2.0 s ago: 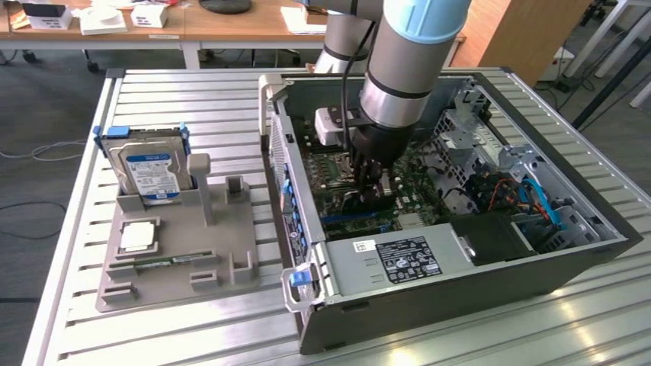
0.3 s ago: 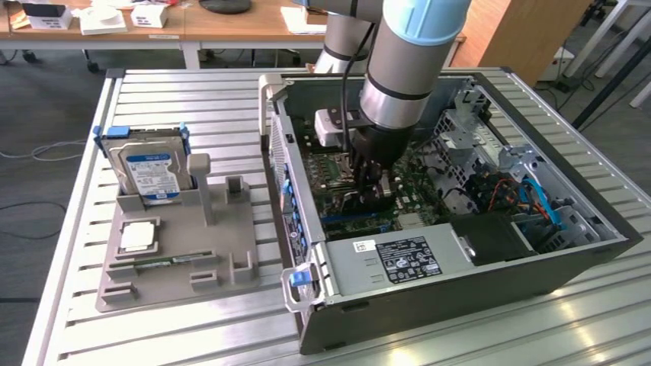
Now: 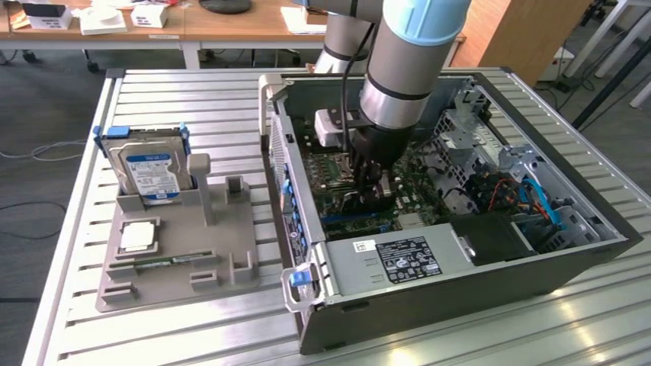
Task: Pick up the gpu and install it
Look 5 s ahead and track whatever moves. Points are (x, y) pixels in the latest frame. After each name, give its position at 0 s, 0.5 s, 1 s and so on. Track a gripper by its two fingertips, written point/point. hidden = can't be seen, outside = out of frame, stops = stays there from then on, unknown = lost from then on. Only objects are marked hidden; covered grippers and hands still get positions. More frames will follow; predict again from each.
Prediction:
robot gripper: (363, 203)/(361, 197) (363, 203)/(361, 197) (364, 204)/(361, 195) (364, 206)/(360, 192) (366, 202)/(361, 188) (367, 198)/(362, 184) (368, 194)/(363, 179) (370, 189)/(365, 174) (372, 181)/(367, 167) (373, 178)/(368, 164) (374, 176)/(368, 162)

